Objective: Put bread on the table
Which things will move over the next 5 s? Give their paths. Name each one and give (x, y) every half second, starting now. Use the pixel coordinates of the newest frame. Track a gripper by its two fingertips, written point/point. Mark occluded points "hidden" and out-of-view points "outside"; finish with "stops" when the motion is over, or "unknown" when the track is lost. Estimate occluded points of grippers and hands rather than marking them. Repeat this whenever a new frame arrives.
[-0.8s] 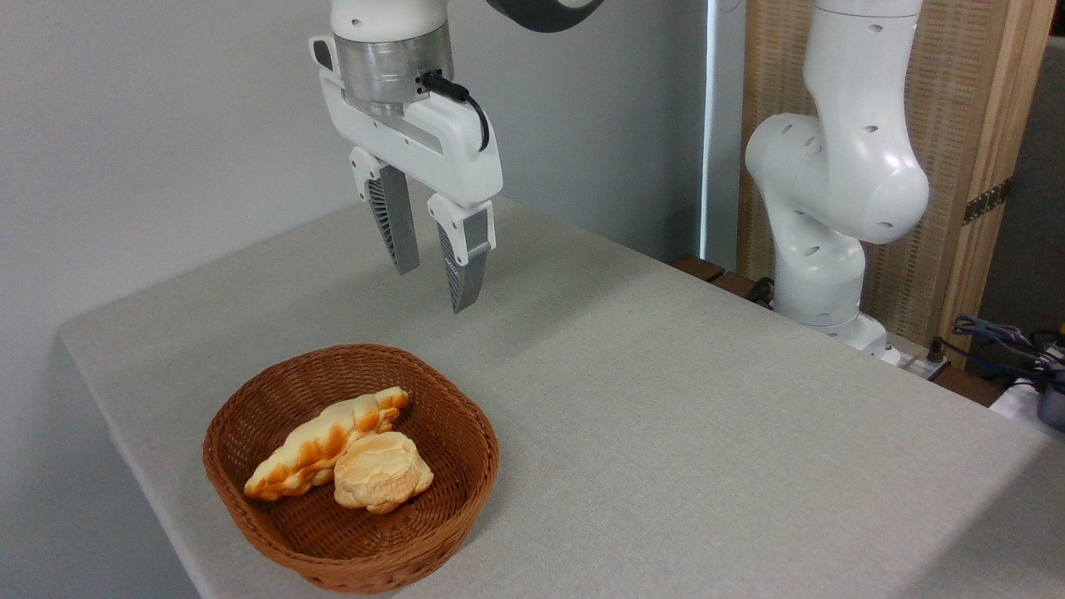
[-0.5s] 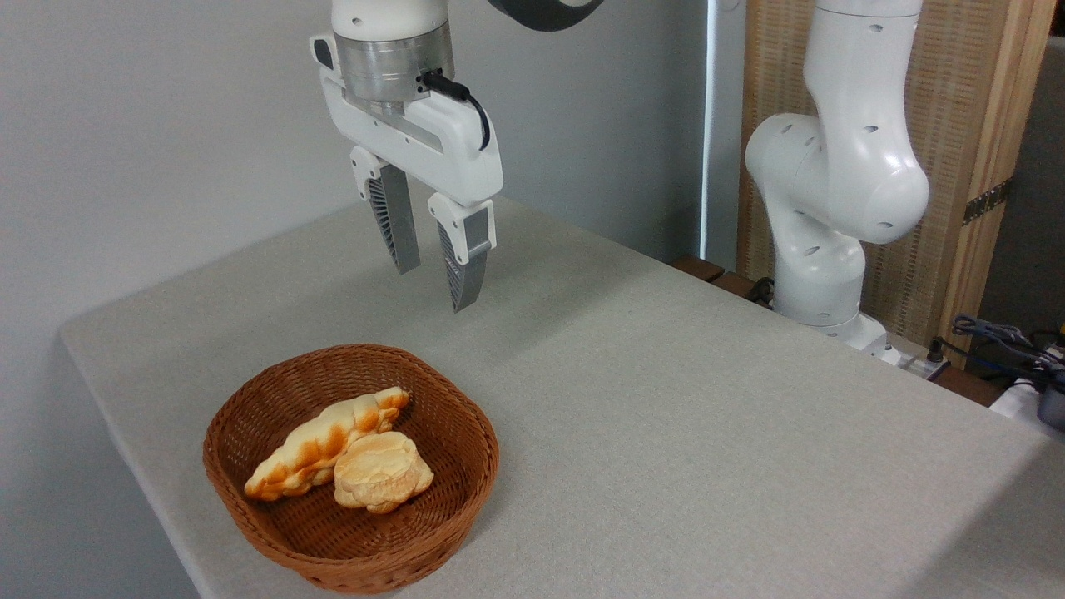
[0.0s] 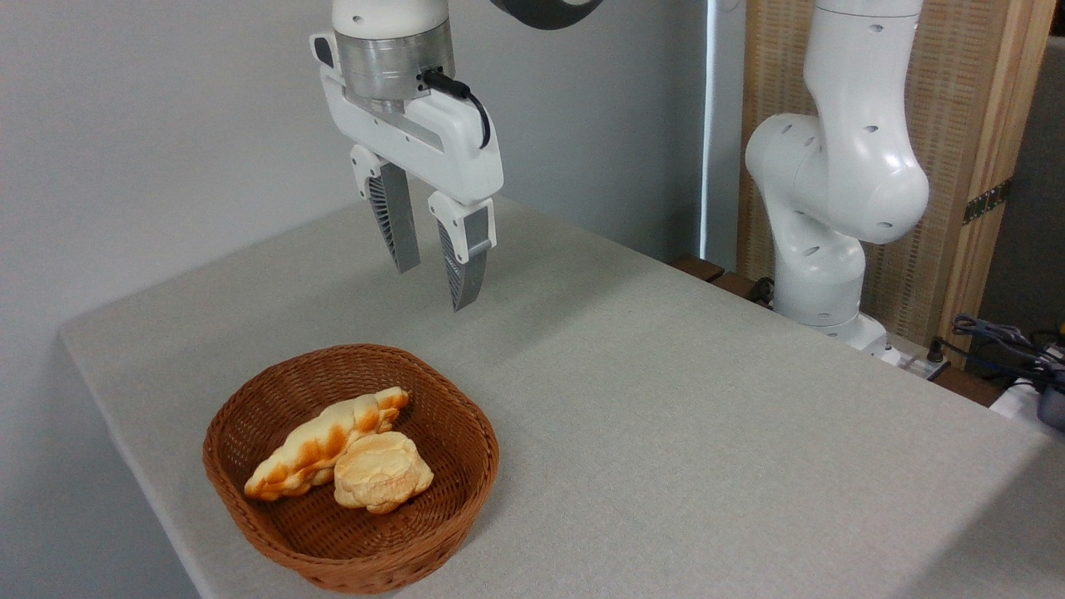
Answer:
long braided bread: (325, 443) (325, 443) (325, 443) (325, 443) (325, 443) (325, 443) (325, 443) (319, 443) (321, 443) (329, 426) (349, 384)
robot gripper: (408, 270)/(461, 310) (409, 271)/(462, 311) (411, 277)/(465, 316) (387, 314)/(440, 358) (351, 352)/(404, 399) (313, 383)/(364, 434) (311, 404)/(361, 453) (314, 416)/(351, 448) (319, 420)/(343, 442) (330, 405)/(346, 421) (350, 361)/(366, 375)

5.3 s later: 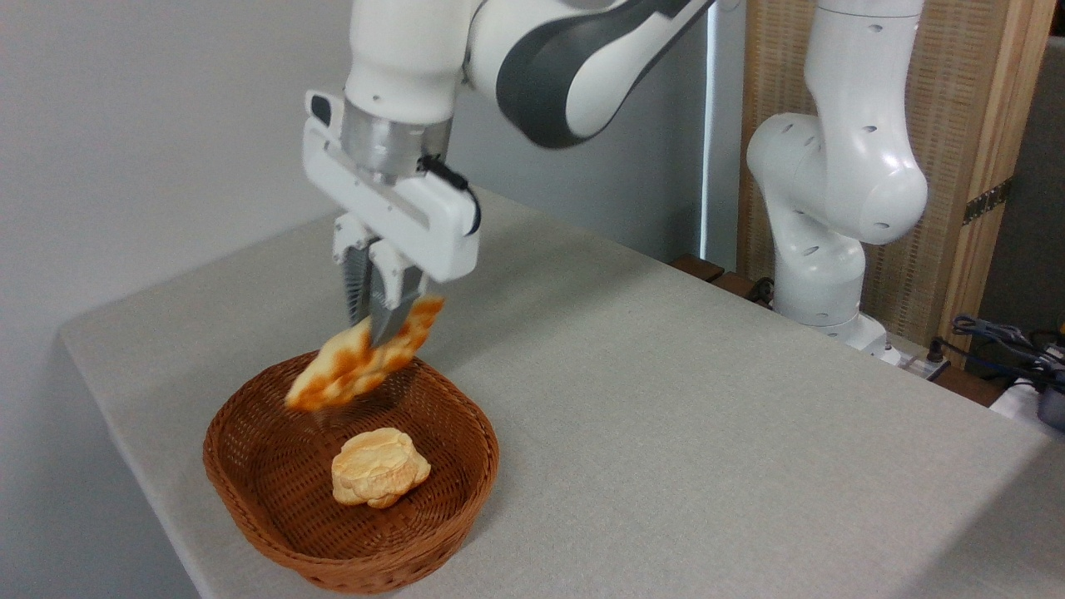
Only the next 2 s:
long braided bread: (361, 359) (469, 311) (506, 321) (525, 336) (545, 350)
robot gripper: (363, 334)/(378, 348) (461, 293)/(476, 306) (494, 304)/(509, 316) (464, 298)/(493, 323) (435, 291)/(476, 330)

